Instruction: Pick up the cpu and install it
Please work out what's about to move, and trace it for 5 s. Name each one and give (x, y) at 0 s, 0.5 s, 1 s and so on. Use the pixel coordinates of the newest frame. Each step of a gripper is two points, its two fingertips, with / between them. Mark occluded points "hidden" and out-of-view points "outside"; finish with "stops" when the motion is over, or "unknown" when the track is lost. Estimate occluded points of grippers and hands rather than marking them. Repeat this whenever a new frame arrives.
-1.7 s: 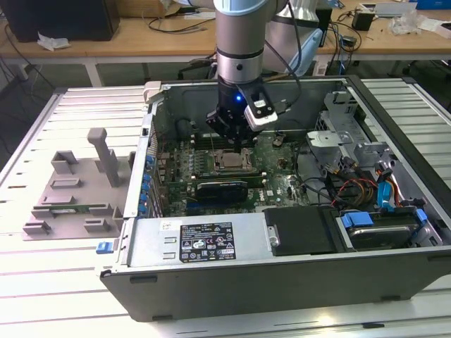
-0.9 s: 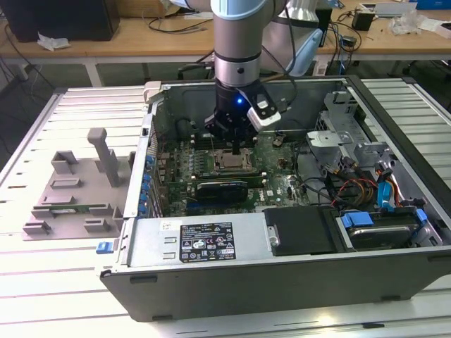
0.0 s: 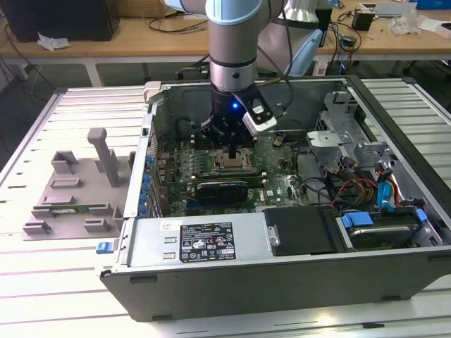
gripper: (233, 157)/(232, 157) (229, 157)/(229, 157) (224, 160)/(223, 160) (220, 162)/(219, 162) (219, 163)/(218, 163) (218, 164)/(218, 164) (219, 163)/(218, 163) (218, 162)/(218, 162) (219, 161)/(218, 161) (226, 161)/(226, 161) (232, 161)/(232, 161)

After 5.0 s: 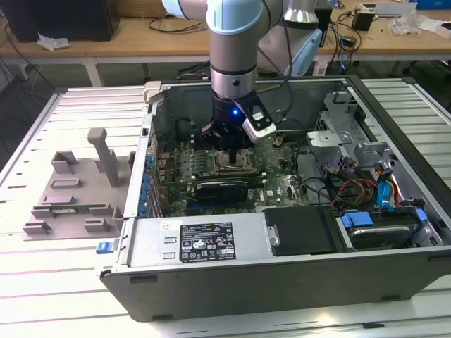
gripper: (232, 161)/(232, 161) (233, 155)/(232, 155) (233, 152)/(233, 152) (233, 151)/(233, 151) (233, 151)/(233, 151) (232, 151)/(231, 151) (226, 151)/(226, 151) (213, 152)/(213, 152) (209, 152)/(209, 152) (207, 149)/(207, 149) (205, 143)/(205, 143)

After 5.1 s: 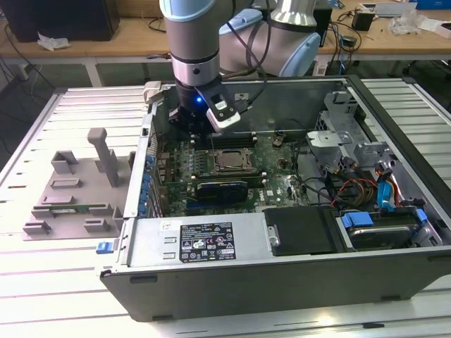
metal CPU socket load lever: (212, 142) (214, 142) (217, 142) (219, 142) (222, 142) (223, 142) (224, 142) (225, 142) stops
gripper: (205, 142)/(204, 142) (204, 137)/(203, 137) (203, 135)/(203, 135) (208, 135)/(208, 135) (217, 135)/(217, 135) (223, 135)/(223, 135) (229, 136)/(229, 136) (230, 136)/(230, 136) (231, 139)/(231, 139) stops

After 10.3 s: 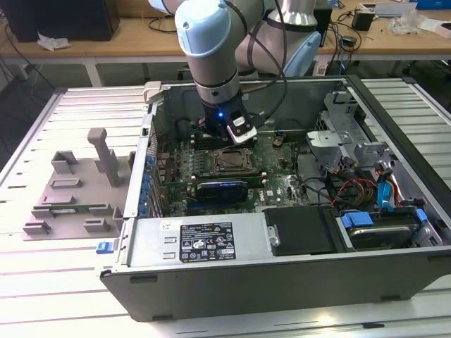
gripper: (233, 145)/(233, 145) (233, 144)/(233, 144) (234, 141)/(233, 141) (234, 136)/(233, 136) (234, 131)/(233, 131) (233, 128)/(233, 128) (233, 128)/(233, 128) (232, 130)/(232, 130) stops

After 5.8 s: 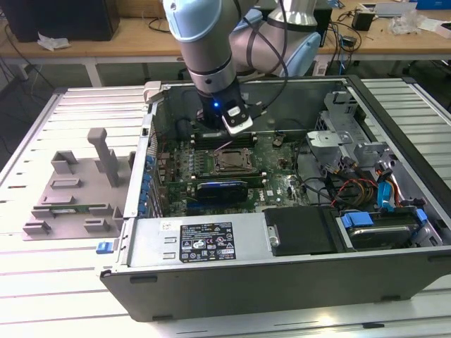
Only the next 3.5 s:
gripper: (234, 138)/(234, 138) (234, 141)/(234, 141) (234, 143)/(234, 143) (233, 142)/(233, 142) (233, 145)/(233, 145) (233, 147)/(233, 147) (237, 147)/(237, 147) (239, 147)/(239, 147)

